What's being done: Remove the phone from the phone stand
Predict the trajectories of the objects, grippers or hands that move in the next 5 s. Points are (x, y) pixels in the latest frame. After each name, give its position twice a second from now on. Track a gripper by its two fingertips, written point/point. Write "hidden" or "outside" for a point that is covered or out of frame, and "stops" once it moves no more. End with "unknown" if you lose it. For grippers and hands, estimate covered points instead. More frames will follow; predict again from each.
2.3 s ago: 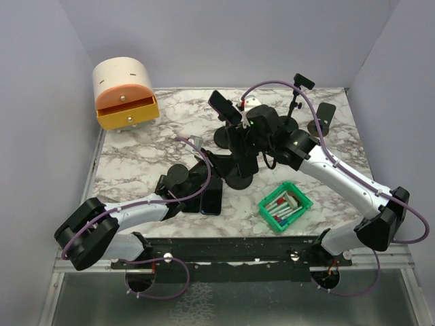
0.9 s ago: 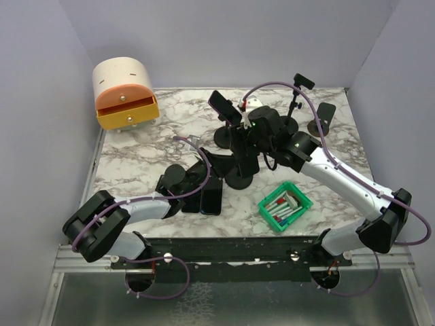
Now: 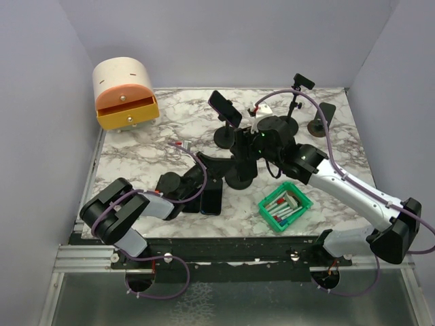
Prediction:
robot's left gripper: (234, 159)/(235, 160) (233, 158)/(234, 159) (233, 156)/(237, 158) (235, 153)/(243, 157) (239, 153)/(243, 155) (240, 155)/(241, 156) (239, 156)/(240, 156) (236, 151)/(237, 151) stops
robot's right gripper: (233, 148)/(252, 142) (235, 147)/(254, 144) (238, 146)/(257, 143) (237, 145)/(256, 142) (237, 145)/(256, 142) (238, 145)/(257, 142) (238, 145)/(256, 144) (252, 146)/(252, 146) (244, 144)/(265, 140) (237, 144)/(261, 138) (234, 143)/(258, 137)

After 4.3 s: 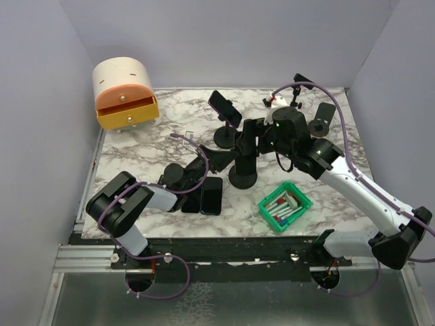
robot's left gripper: (236, 151)/(237, 151) (236, 151)/(237, 152) (237, 152)/(237, 152) (237, 152)/(238, 152) (238, 153)/(239, 154) (240, 155)/(240, 155) (239, 160)/(240, 159) (233, 159)/(235, 157) (231, 153)/(233, 152) (224, 146)/(229, 149) (230, 155)/(239, 167)
robot's right gripper: (238, 142)/(262, 136) (235, 142)/(259, 136) (233, 144)/(257, 138) (233, 142)/(252, 138) (234, 143)/(253, 139) (237, 143)/(256, 139) (239, 143)/(257, 140) (240, 146)/(258, 142) (239, 149)/(257, 144) (240, 147)/(257, 142) (240, 138)/(255, 134)

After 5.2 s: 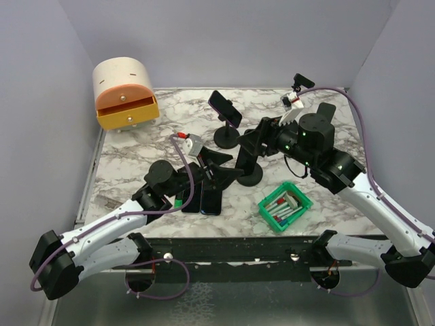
black phone: (249, 153) (242, 152) (234, 151) (225, 161) (222, 186) (231, 198) (231, 201) (231, 202) (238, 198) (247, 191) (250, 186)
black round-base phone stand: (250, 164) (250, 164) (250, 164) (250, 164) (250, 164) (250, 164) (251, 165) (253, 166) (276, 153) (304, 137) (311, 135)
robot's left gripper: (233, 156)/(243, 169) (242, 160)/(247, 165) (242, 163)/(243, 163) (220, 167)/(220, 167) (224, 202)/(224, 202) (231, 207)/(232, 207) (233, 210)/(233, 210) (231, 211)/(231, 211) (236, 208)/(236, 208) (252, 199)/(252, 199) (251, 193)/(251, 193)
robot's right gripper: (238, 139)/(253, 135) (237, 140)/(252, 137) (234, 143)/(252, 138) (250, 148)/(267, 141) (270, 162)/(290, 155) (260, 156)/(280, 155) (259, 152)/(272, 152) (266, 150)/(267, 150) (285, 130)/(286, 130) (327, 120)/(328, 120) (329, 117)/(330, 117)

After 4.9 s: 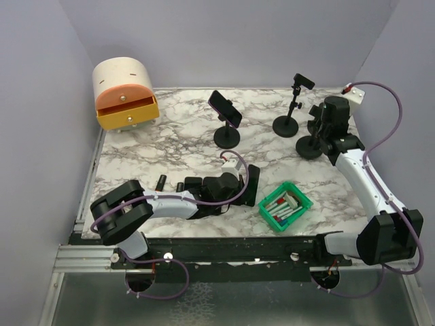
black phone: (251, 185) (248, 186) (245, 187) (243, 189) (241, 190) (241, 191) (240, 193) (240, 193) (240, 193) (239, 193) (234, 194)
robot's left gripper: (251, 194)/(252, 194) (248, 194)/(248, 194) (245, 196)/(246, 196) (243, 194)/(243, 194) (242, 198)/(244, 197) (239, 199)/(244, 198) (230, 203)/(238, 201) (241, 186)/(242, 186) (256, 182)/(256, 182) (251, 188)/(251, 188) (244, 191)/(244, 191)
robot's right gripper: (330, 118)/(330, 118) (324, 115)/(331, 119) (317, 102)/(341, 115) (312, 112)/(334, 122) (301, 126)/(321, 134) (298, 130)/(317, 138) (299, 130)/(318, 138) (297, 131)/(316, 138) (296, 132)/(315, 139) stops

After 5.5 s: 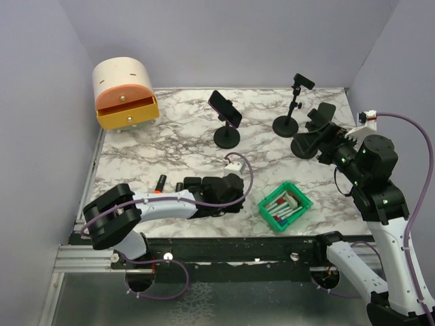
green bin of markers: (285, 206) (285, 206) (296, 206) (330, 202) (341, 202) stops
purple-edged phone: (225, 109) (225, 109) (225, 109) (225, 109) (225, 109) (225, 109) (225, 109) (226, 110) (227, 110) (233, 118) (243, 132)
black round-base phone stand: (227, 128) (227, 128) (227, 128) (227, 128) (227, 128) (227, 128) (227, 128) (228, 128) (228, 128) (236, 135) (249, 145)
robot's left gripper: (244, 198)/(244, 198) (250, 214)/(250, 214) (272, 209)/(272, 209) (303, 205)/(303, 205) (310, 207)/(310, 207) (258, 151)/(272, 156) (198, 125)/(217, 120) (210, 110)/(223, 106) (220, 105)/(221, 104) (224, 110)/(224, 110) (235, 121)/(235, 122)
robot's right gripper: (296, 134)/(315, 141) (301, 130)/(320, 136) (299, 132)/(319, 137) (298, 132)/(318, 137) (300, 129)/(320, 134) (297, 123)/(317, 128) (290, 128)/(309, 131) (288, 130)/(307, 132) (286, 131)/(306, 132) (292, 129)/(313, 130) (296, 136)/(316, 135)

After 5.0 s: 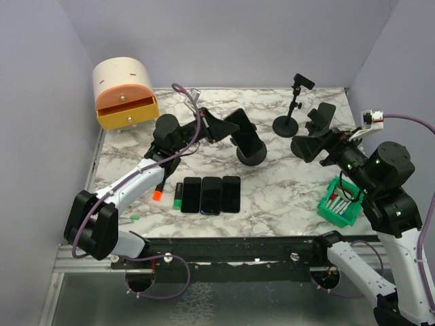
purple-edged phone: (243, 132) (257, 164) (260, 166) stops
black round-base phone stand: (249, 146) (260, 182) stops
robot's left gripper: (238, 125)/(238, 125) (254, 156)/(255, 156) (255, 155)/(257, 156) (239, 146)/(247, 151) (191, 146)/(208, 151) (193, 151)/(210, 156) (193, 151)/(211, 157) (194, 153)/(211, 158) (196, 154)/(213, 159) (206, 161)/(221, 166) (228, 169)/(239, 176)
robot's right gripper: (294, 136)/(315, 135) (292, 135)/(312, 136) (289, 138)/(309, 142) (283, 138)/(305, 137) (255, 153)/(277, 144) (246, 156)/(269, 145) (244, 158)/(268, 147) (244, 158)/(267, 149) (244, 161)/(267, 152) (246, 161)/(265, 153) (248, 157)/(268, 151)

